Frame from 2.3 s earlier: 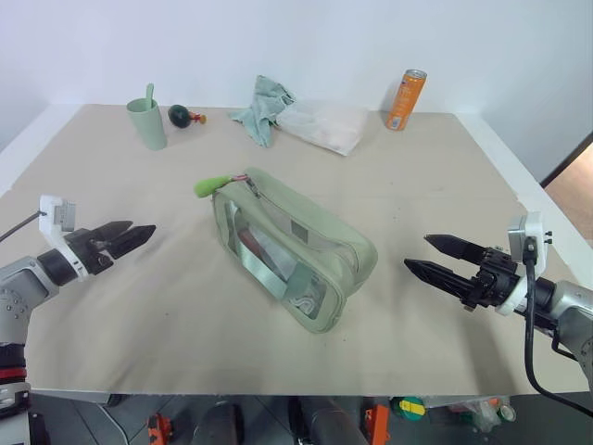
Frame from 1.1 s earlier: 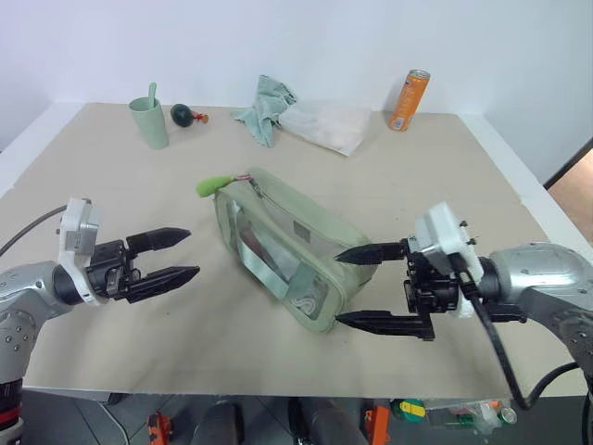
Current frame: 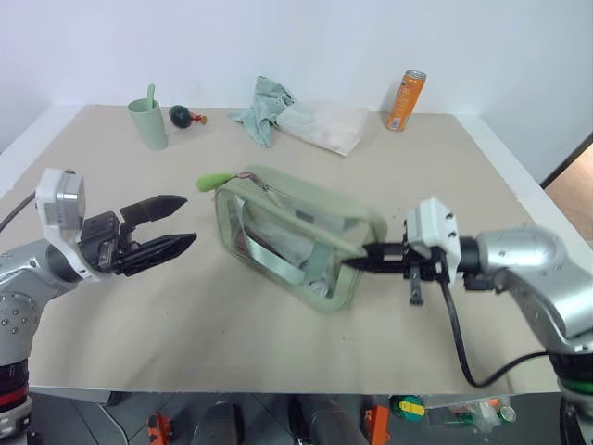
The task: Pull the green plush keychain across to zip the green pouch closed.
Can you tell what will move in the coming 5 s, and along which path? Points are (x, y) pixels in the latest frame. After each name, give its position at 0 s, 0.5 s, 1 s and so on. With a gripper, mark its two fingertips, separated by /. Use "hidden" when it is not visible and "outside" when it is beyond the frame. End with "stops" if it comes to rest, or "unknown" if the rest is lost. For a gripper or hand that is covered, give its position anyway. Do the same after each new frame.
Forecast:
green zippered pouch: (299, 237) (293, 229) (281, 237) (269, 245) (268, 248) (265, 247) (264, 251) stops
green plush keychain: (215, 181) (207, 191) (193, 208) (180, 225) (171, 233) (168, 230) (168, 226) (169, 224) (168, 224) (168, 224) (199, 186)
left gripper: (187, 199)/(196, 235) (180, 195)/(188, 226) (176, 193)/(183, 223) (172, 192)/(178, 221) (193, 192)/(193, 231) (207, 201)/(205, 244) (188, 191)/(191, 226) (172, 199)/(178, 225) (170, 209)/(175, 225) (167, 219)/(171, 225) (192, 180)/(196, 183)
right gripper: (347, 255)/(341, 262) (357, 227)/(354, 246) (357, 221)/(357, 255) (357, 216)/(359, 264) (350, 225)/(354, 276) (340, 234)/(339, 279) (340, 243)/(338, 266) (340, 242)/(337, 251) (341, 240)/(337, 248) (341, 237)/(338, 245) (339, 235)/(336, 243)

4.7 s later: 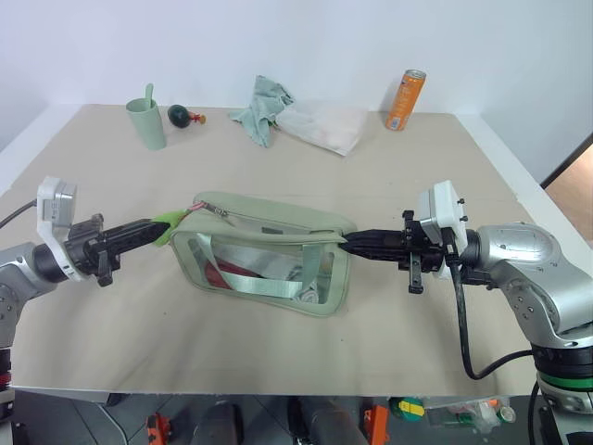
green zippered pouch: (263, 253) (262, 254) (262, 254) (262, 254) (262, 254) (263, 254) (264, 253) (269, 253) (273, 254) (278, 255) (282, 256)
green plush keychain: (167, 225) (216, 179) (237, 205) (238, 206) (238, 206) (239, 205) (240, 205) (244, 204) (249, 205) (256, 206) (259, 207)
left gripper: (167, 222)/(170, 225) (207, 175)/(211, 178) (228, 207)/(231, 213) (213, 195)/(215, 217) (180, 216)/(185, 234) (181, 228)/(185, 239) (185, 234)/(188, 236) (189, 234)/(192, 236) (194, 233)/(197, 236) (199, 233)/(203, 236) (204, 234)/(207, 237)
right gripper: (341, 236)/(338, 245) (338, 235)/(335, 243) (337, 236)/(334, 245) (336, 234)/(333, 244) (335, 234)/(331, 243) (336, 234)/(332, 244) (337, 235)/(334, 246) (368, 201)/(367, 248) (342, 171)/(345, 223) (295, 174)/(302, 230) (263, 175)/(273, 233)

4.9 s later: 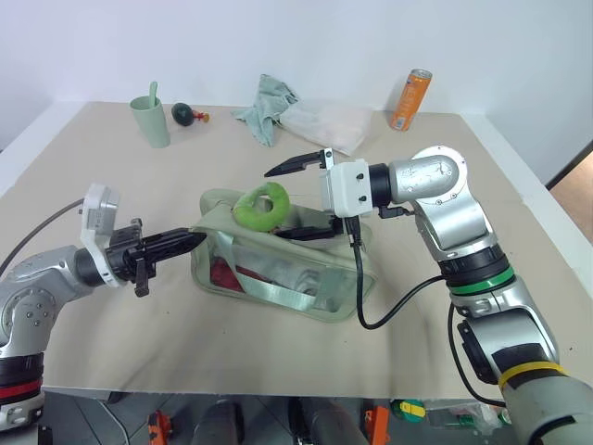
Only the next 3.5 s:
green zippered pouch: (282, 256) (282, 258) (282, 259) (282, 259) (286, 257) (292, 254) (295, 252) (296, 250)
green plush keychain: (260, 207) (256, 210) (247, 200) (246, 197) (279, 190) (332, 178) (364, 207) (390, 246)
left gripper: (204, 233)/(207, 235) (204, 238)/(207, 241) (204, 239)/(207, 242) (205, 238)/(208, 241) (208, 238)/(211, 240) (212, 237)/(215, 239) (215, 238)/(218, 241) (217, 241)/(220, 243)
right gripper: (264, 175)/(273, 234) (260, 173)/(270, 233) (262, 193)/(266, 213) (262, 202)/(266, 209) (297, 195)/(300, 201) (356, 181)/(358, 187) (376, 211)/(376, 217) (386, 253)/(385, 258)

